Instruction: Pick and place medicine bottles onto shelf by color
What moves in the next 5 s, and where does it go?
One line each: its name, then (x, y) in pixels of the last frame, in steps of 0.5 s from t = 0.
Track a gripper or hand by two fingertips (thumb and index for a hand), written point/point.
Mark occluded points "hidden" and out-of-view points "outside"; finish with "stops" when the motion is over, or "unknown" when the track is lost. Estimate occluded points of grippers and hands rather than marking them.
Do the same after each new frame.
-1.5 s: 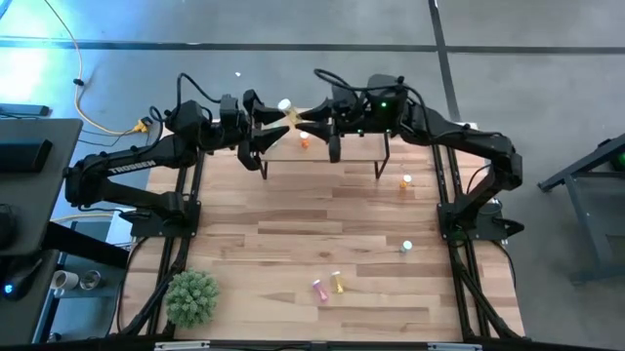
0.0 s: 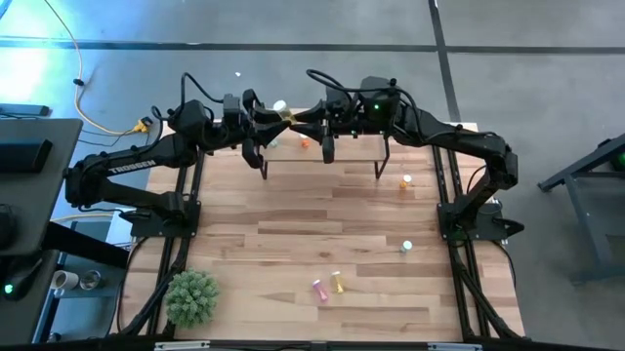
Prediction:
yellow bottle with white cap: (285, 113) (287, 119) (289, 125) (296, 133) (310, 140) (313, 145) (313, 144) (313, 144) (312, 144) (320, 138) (331, 128)
robot's left gripper: (290, 114)/(291, 120) (293, 121)/(294, 127) (290, 129)/(292, 134) (295, 133)/(297, 139) (312, 142)/(313, 148) (314, 148)/(315, 154) (312, 147)/(314, 153) (314, 144)/(315, 150) (314, 144)/(315, 151) (313, 143)/(315, 153) (307, 138)/(311, 151)
robot's right gripper: (291, 127)/(291, 121) (297, 135)/(300, 124) (316, 124)/(321, 114) (331, 81)/(338, 70) (336, 107)/(339, 95) (315, 141)/(316, 128) (312, 148)/(313, 135) (313, 147)/(314, 136) (312, 146)/(313, 140) (313, 147)/(313, 140) (327, 130)/(329, 123)

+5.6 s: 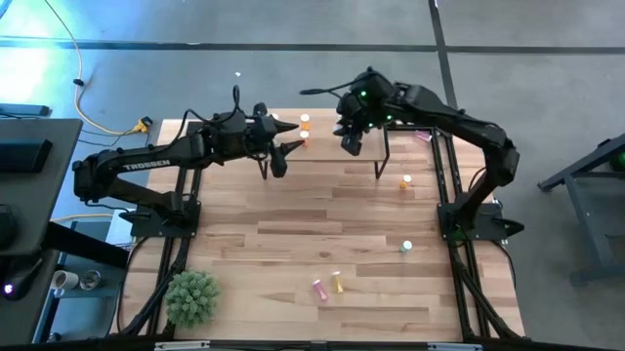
robot's left gripper: (299, 128)/(304, 141) (297, 129)/(303, 142) (297, 129)/(303, 142) (297, 129)/(303, 142) (297, 129)/(303, 142) (298, 129)/(303, 142) (297, 129)/(303, 142) (297, 129)/(303, 142) (296, 125)/(302, 139) (289, 117)/(295, 130) (281, 104)/(289, 116)
robot's right gripper: (335, 133)/(337, 127) (336, 136)/(339, 131) (339, 137)/(342, 132) (339, 139)/(342, 133) (338, 140)/(341, 135) (338, 141)/(342, 135) (337, 143)/(343, 134) (340, 141)/(346, 133) (352, 122)/(360, 114) (384, 90)/(396, 86) (413, 87)/(424, 88)

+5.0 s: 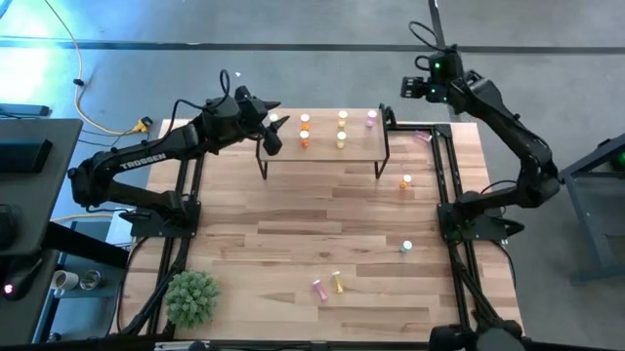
human hand: outside outside (448, 334)/(475, 330) (445, 330)/(471, 324) (440, 326)/(468, 321) (436, 327)/(463, 323) (432, 319)/(457, 319) (428, 320)/(453, 320) (426, 326)/(450, 327) (427, 322)/(449, 325) (428, 318)/(450, 324)
robot's right gripper: (413, 87)/(424, 88) (417, 101)/(428, 102) (416, 111)/(427, 111) (414, 116)/(425, 114) (410, 110)/(421, 110) (413, 113)/(423, 115) (415, 117)/(416, 117) (420, 120)/(420, 120) (424, 131)/(424, 131) stops

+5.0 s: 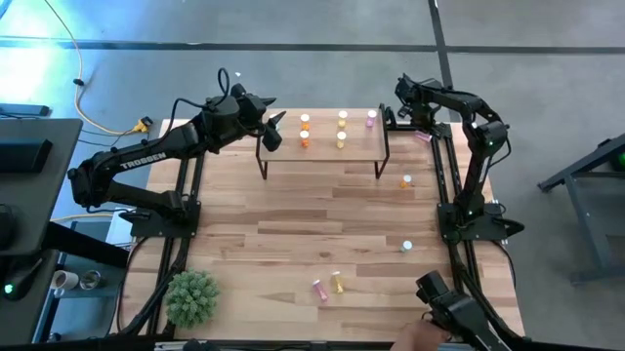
human hand: (428, 318)/(450, 324) (427, 321)/(449, 326) (424, 329)/(448, 333) (425, 334)/(447, 338) (419, 337)/(440, 343) outside outside (433, 343)/(451, 345) (430, 338)/(449, 342) (428, 334)/(447, 340) (424, 331)/(443, 337)
robot's right gripper: (425, 132)/(425, 132) (425, 137)/(425, 137) (420, 145)/(420, 145) (422, 141)/(422, 141) (416, 131)/(416, 131) (409, 151)/(409, 151) (425, 144)/(425, 144) (426, 137)/(431, 145) (422, 141)/(427, 150) (424, 138)/(428, 148) (415, 136)/(420, 146)

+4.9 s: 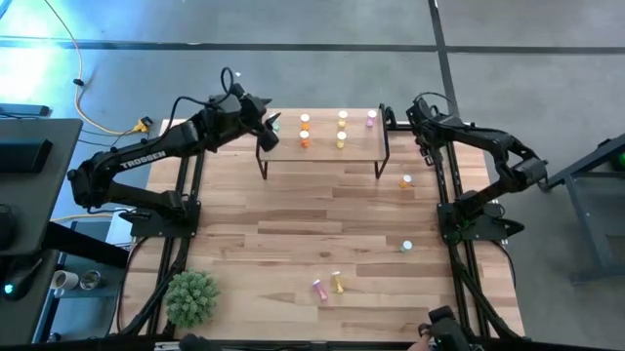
human hand: (425, 331)/(444, 337) (420, 331)/(439, 333) (416, 315)/(437, 317) (444, 318)/(464, 321) (453, 320)/(473, 321) (457, 323)/(478, 319) (462, 325)/(482, 318) (447, 321)/(470, 316) (442, 319)/(467, 318) (437, 329)/(460, 328) (429, 340)/(452, 340)
robot's left gripper: (272, 102)/(280, 113) (270, 99)/(278, 110) (270, 98)/(279, 109) (265, 92)/(275, 103) stops
robot's right gripper: (419, 137)/(423, 147) (412, 125)/(417, 135) (409, 89)/(416, 97) (431, 83)/(442, 87) (427, 95)/(438, 97) (425, 91)/(436, 88) (429, 112)/(439, 106) (417, 110)/(427, 105) (415, 107)/(418, 107) (422, 119)/(423, 119) (413, 134)/(413, 134)

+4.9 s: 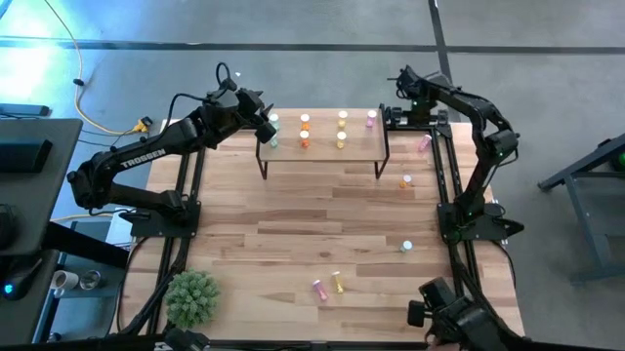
human hand: (432, 337)/(455, 336) (425, 341)/(448, 343) (426, 322)/(446, 329) (420, 320)/(439, 331) (422, 318)/(437, 331) (429, 308)/(440, 328) (427, 307)/(439, 326) (424, 308)/(436, 328) (419, 315)/(431, 336) (416, 317)/(430, 338) (418, 310)/(431, 332)
robot's left gripper: (263, 93)/(272, 104) (262, 95)/(272, 106) (262, 97)/(271, 108) (262, 97)/(270, 108) (258, 95)/(268, 106) (254, 94)/(263, 105) stops
robot's right gripper: (418, 129)/(418, 129) (415, 143)/(415, 143) (421, 130)/(421, 130) (419, 134)/(419, 134) (423, 137)/(423, 137) (429, 135)/(429, 135) (432, 133)/(432, 133) (426, 136)/(426, 136) (422, 145)/(422, 145) (422, 148)/(422, 148) (426, 140)/(426, 140)

